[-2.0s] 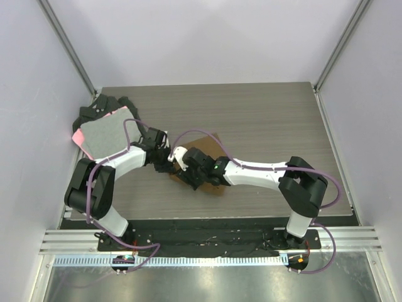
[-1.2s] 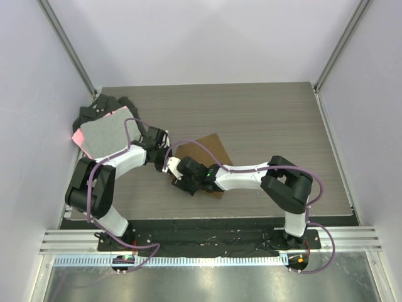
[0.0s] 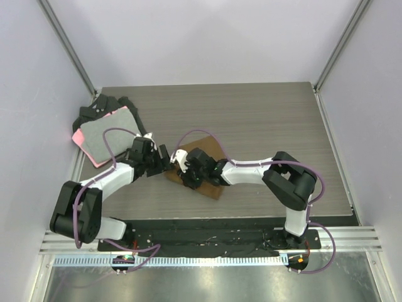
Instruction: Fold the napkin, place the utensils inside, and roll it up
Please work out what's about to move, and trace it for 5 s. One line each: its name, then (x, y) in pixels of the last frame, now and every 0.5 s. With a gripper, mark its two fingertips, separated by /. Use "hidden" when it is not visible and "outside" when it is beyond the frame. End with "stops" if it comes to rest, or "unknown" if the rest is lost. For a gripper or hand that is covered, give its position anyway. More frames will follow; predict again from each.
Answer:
brown cloth napkin: (202, 168) (202, 168) (202, 168) (202, 168) (202, 171) (201, 176) (201, 176) stops
robot's left gripper: (161, 171)/(174, 166) (171, 170)/(172, 170) (172, 171)/(172, 171) (171, 172)/(172, 172) (163, 169)/(175, 165) (160, 177)/(173, 173) (168, 176)/(174, 174) (173, 174)/(173, 174) (172, 175)/(172, 175) (172, 176)/(172, 176) (162, 174)/(176, 168)
robot's right gripper: (185, 185)/(187, 182) (186, 188)/(190, 181) (186, 188)/(191, 178) (189, 190)/(194, 180) (189, 188)/(190, 185) (188, 193)/(190, 191) (188, 193)/(189, 192) (188, 188)/(192, 184) (180, 186)/(187, 173) (186, 191)/(191, 179) (186, 189)/(188, 186)

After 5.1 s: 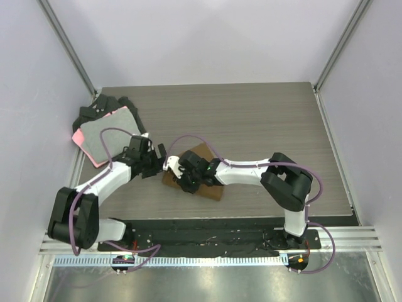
robot's left gripper: (157, 173)/(173, 166) (151, 176)/(168, 169) (161, 176)/(174, 171) (168, 177)/(173, 175) (171, 176)/(171, 176) (171, 175)/(171, 175) (171, 175)/(171, 174) (169, 173)/(173, 171) (159, 170)/(172, 164) (170, 177)/(172, 175) (173, 177)/(173, 177)
robot's right gripper: (185, 189)/(186, 186) (186, 192)/(187, 190) (186, 191)/(187, 190) (187, 190)/(188, 189) (187, 185)/(192, 181) (184, 193)/(189, 180) (188, 190)/(192, 180) (188, 185)/(191, 180) (187, 186)/(189, 183) (187, 188)/(189, 185) (192, 190)/(198, 178)

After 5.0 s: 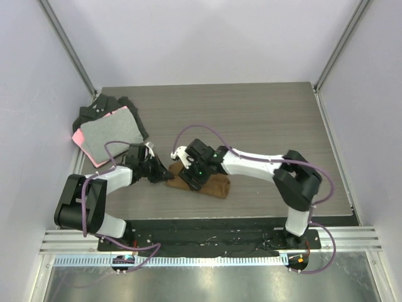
robot's left gripper: (173, 177)/(173, 177) (172, 177)/(172, 177) (171, 176)/(174, 173) (161, 171)/(174, 164) (170, 170)/(177, 167) (178, 171)/(178, 171) (179, 169)/(179, 169) (179, 169)/(179, 168) (163, 166)/(176, 160) (166, 173)/(177, 169) (174, 173)/(175, 173)
robot's right gripper: (191, 189)/(197, 178) (190, 191)/(195, 178) (190, 188)/(192, 184) (192, 191)/(194, 189) (194, 188)/(195, 188) (194, 187)/(196, 187) (194, 172)/(204, 162) (193, 186)/(199, 175) (192, 185)/(195, 181) (190, 187)/(192, 185) (188, 189)/(193, 184)

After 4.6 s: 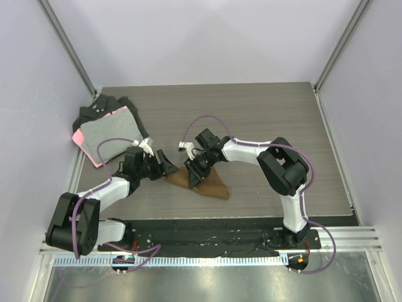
brown cloth napkin: (202, 180) (200, 177) (199, 174) (198, 173) (198, 172) (197, 172) (197, 172) (197, 172) (197, 174) (197, 177) (197, 180)
robot's left gripper: (167, 172)/(177, 168) (175, 172)/(175, 172) (175, 172)/(176, 172) (175, 172)/(176, 172) (174, 172)/(174, 172) (174, 172)/(174, 172) (174, 172)/(174, 172) (173, 172)/(173, 172) (173, 172)/(173, 172) (164, 167)/(175, 162) (156, 171)/(170, 165)
robot's right gripper: (190, 188)/(192, 185) (188, 189)/(194, 182) (188, 189)/(194, 175) (193, 187)/(198, 174) (192, 186)/(196, 171) (196, 183)/(201, 166) (195, 182)/(200, 165) (194, 179)/(199, 162) (196, 183)/(201, 169) (198, 182)/(199, 178) (194, 185)/(196, 183)

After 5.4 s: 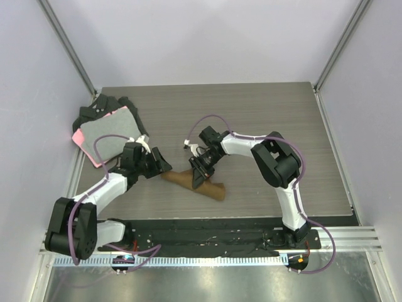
robot's left gripper: (162, 171)/(171, 167) (172, 170)/(172, 170) (173, 170)/(173, 170) (172, 172)/(172, 172) (172, 172)/(173, 171) (156, 168)/(170, 161) (162, 169)/(173, 164) (169, 170)/(176, 168) (175, 170)/(175, 169) stops
robot's right gripper: (194, 188)/(196, 187) (194, 188)/(196, 187) (194, 170)/(204, 159) (191, 190)/(197, 173) (193, 187)/(196, 177) (193, 185)/(195, 181) (193, 186)/(195, 185) (193, 187)/(195, 187) (193, 182)/(198, 179) (186, 188)/(192, 172) (192, 189)/(197, 174)

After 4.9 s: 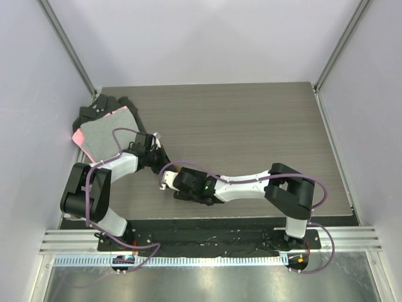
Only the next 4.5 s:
brown cloth napkin: (198, 181) (198, 178) (199, 177) (201, 177) (202, 177) (203, 176) (203, 174) (203, 174) (203, 175) (204, 171)
robot's left gripper: (175, 170)/(176, 170) (176, 170)/(176, 169) (164, 168)/(177, 162) (161, 168)/(174, 163) (168, 163)/(179, 159) (178, 161)/(181, 159) (182, 157)/(182, 157) (182, 158)/(182, 158) (179, 159)/(185, 157) (156, 148)/(171, 137)
robot's right gripper: (192, 190)/(196, 175) (195, 183)/(199, 169) (196, 178)/(198, 174) (193, 178)/(195, 175) (195, 176)/(197, 175) (196, 175)/(198, 174) (195, 165)/(206, 156) (197, 178)/(206, 162) (200, 179)/(205, 169) (206, 171)/(211, 167)

